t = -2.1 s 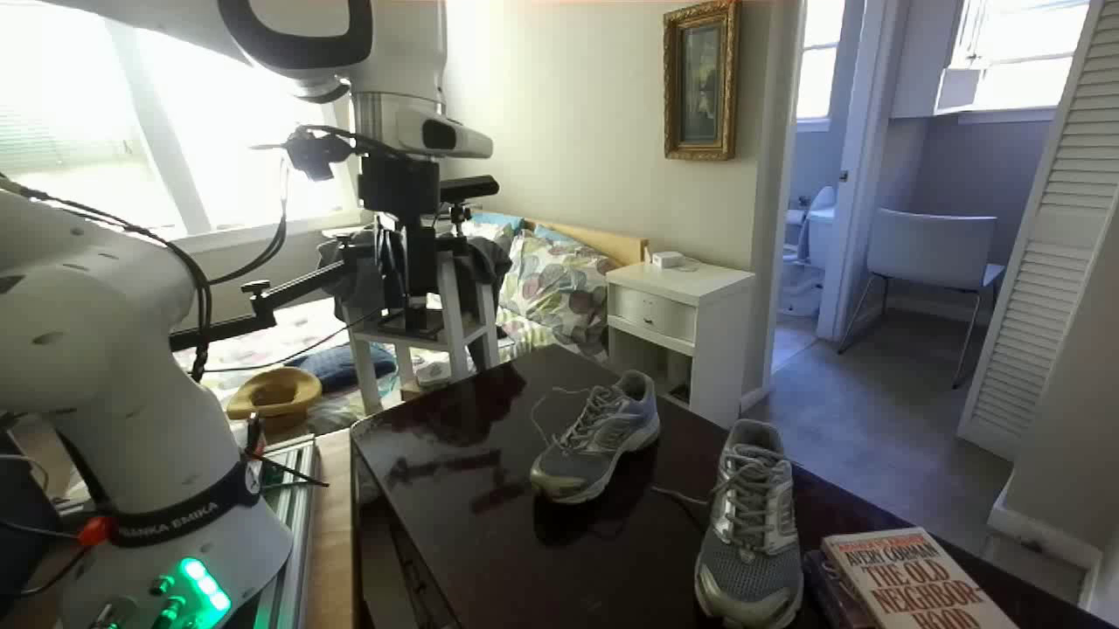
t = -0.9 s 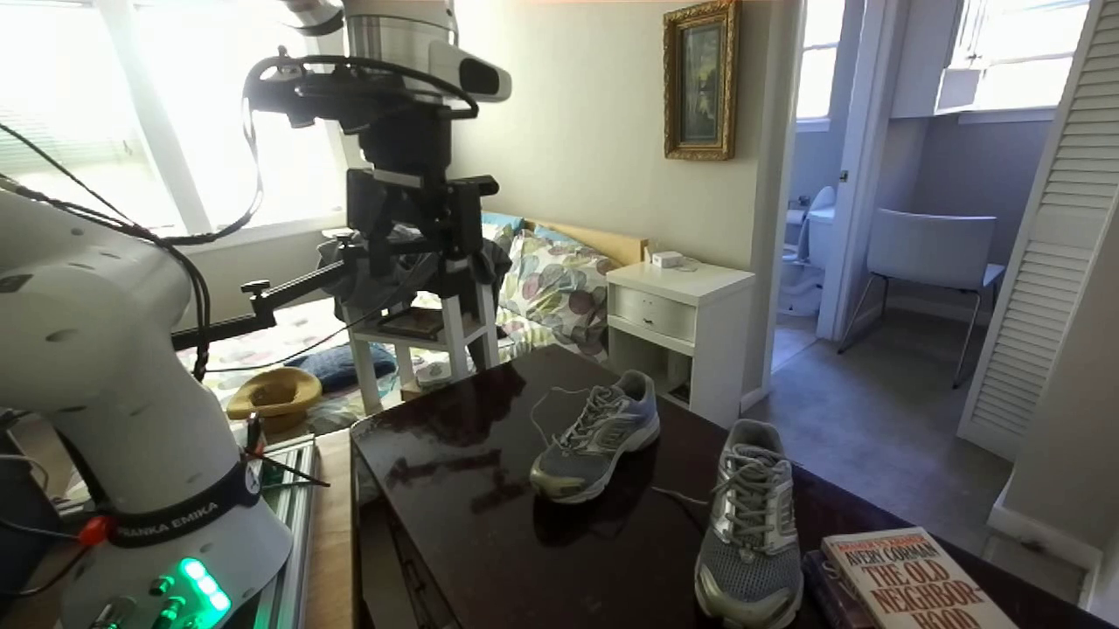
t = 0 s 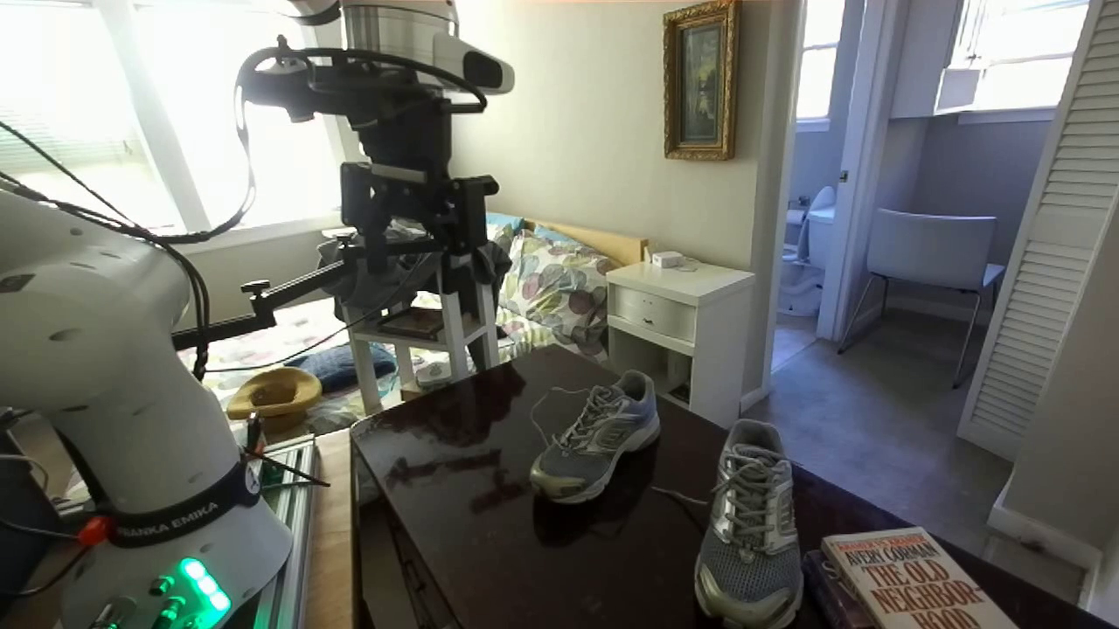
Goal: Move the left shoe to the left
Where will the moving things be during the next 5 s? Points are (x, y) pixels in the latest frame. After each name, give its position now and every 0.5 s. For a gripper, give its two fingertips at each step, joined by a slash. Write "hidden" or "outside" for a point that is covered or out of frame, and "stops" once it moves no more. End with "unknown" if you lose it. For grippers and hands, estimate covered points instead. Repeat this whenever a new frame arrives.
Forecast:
gripper: (449, 291)/(382, 273) (452, 289)/(392, 267) (535, 306)/(500, 277) (589, 357)/(568, 321) (595, 362)/(581, 322) (604, 388)/(611, 344) (599, 394)/(618, 351) (582, 398)/(605, 356) (577, 405)/(601, 363) (572, 410)/(597, 372) (581, 400)/(596, 376)

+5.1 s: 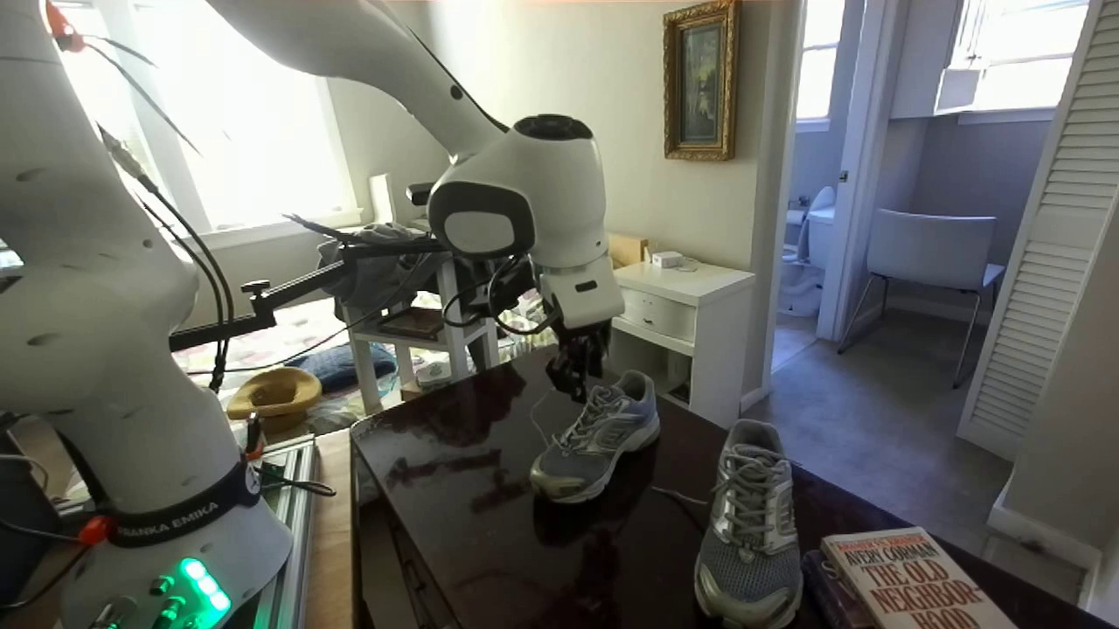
gray running shoe: (596, 440) (596, 440) (596, 440) (596, 440) (596, 440) (596, 440) (594, 440) (585, 436) (572, 429) (566, 411) (565, 384)
gripper: (580, 400)/(595, 376) (584, 412)/(599, 387) (593, 412)/(601, 398) (593, 409)/(603, 393) (594, 410)/(601, 399) (594, 411)/(601, 400) (595, 412)/(599, 405) (596, 410)/(597, 408) (572, 401)/(573, 399) (568, 371)/(569, 369) (563, 351)/(564, 349)

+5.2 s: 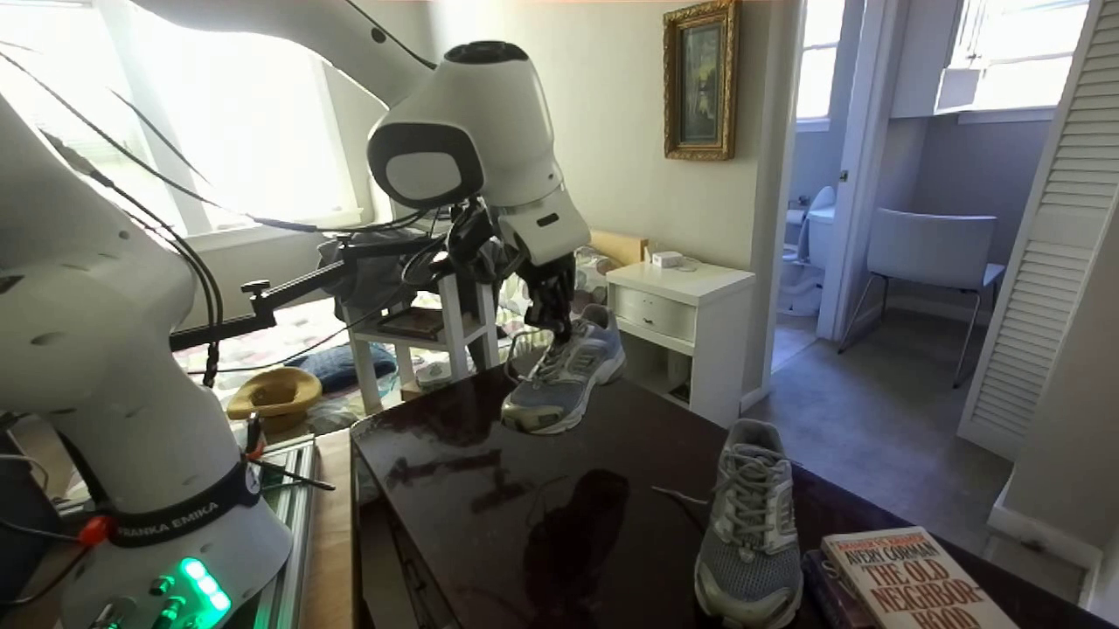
gray running shoe: (565, 374) (566, 358) (565, 379) (573, 363) (567, 367) (558, 372) (547, 371) (546, 372) (546, 380) (539, 391) (532, 402)
gripper: (564, 338)/(565, 336) (564, 315)/(565, 313) (565, 337)/(566, 334) (579, 325)/(581, 322) (562, 318)/(563, 316) (562, 341)/(563, 338) (543, 341)/(544, 339) (540, 338)/(542, 336) (551, 360)/(552, 358) (554, 370)/(558, 361) (533, 378)/(544, 349)

